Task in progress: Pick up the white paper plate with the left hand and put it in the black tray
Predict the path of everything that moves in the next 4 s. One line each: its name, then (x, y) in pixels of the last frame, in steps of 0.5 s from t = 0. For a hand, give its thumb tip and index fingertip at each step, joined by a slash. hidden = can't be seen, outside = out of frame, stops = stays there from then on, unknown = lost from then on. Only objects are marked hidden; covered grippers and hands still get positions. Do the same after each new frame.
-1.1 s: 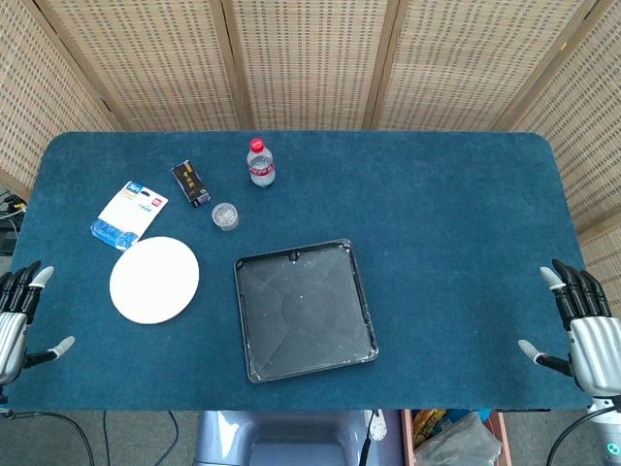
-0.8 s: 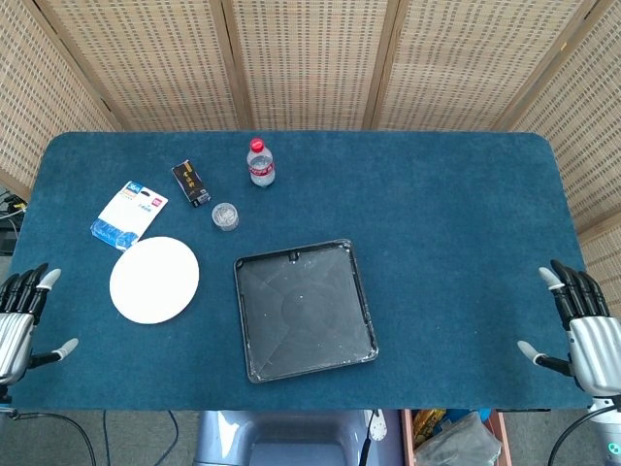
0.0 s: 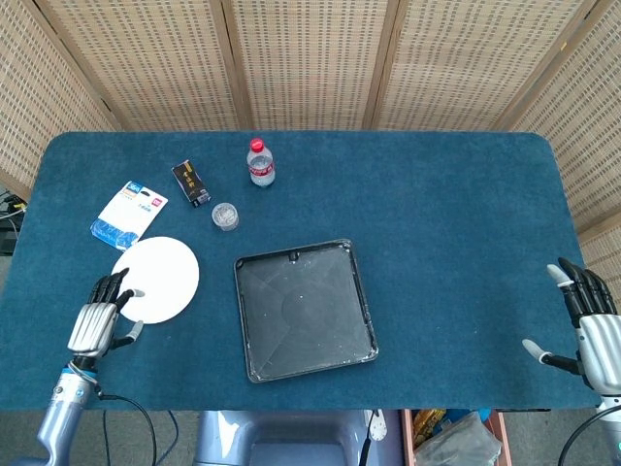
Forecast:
white paper plate: (154, 280) (154, 280) (154, 277) (154, 271) (152, 258) (180, 250) (276, 288) (311, 302) (315, 303)
left hand: (141, 322)/(144, 293) (148, 329)/(151, 302) (150, 320)/(151, 293) (145, 308)/(147, 300) (136, 281)/(138, 275) (160, 272)/(164, 265) (253, 304)/(259, 299) (287, 321)/(292, 315) (288, 336)/(312, 291)
right hand: (524, 341)/(548, 266) (521, 343)/(544, 267) (522, 342)/(545, 266) (521, 342)/(544, 267) (520, 343)/(542, 268) (519, 343)/(541, 268) (517, 342)/(538, 267) stops

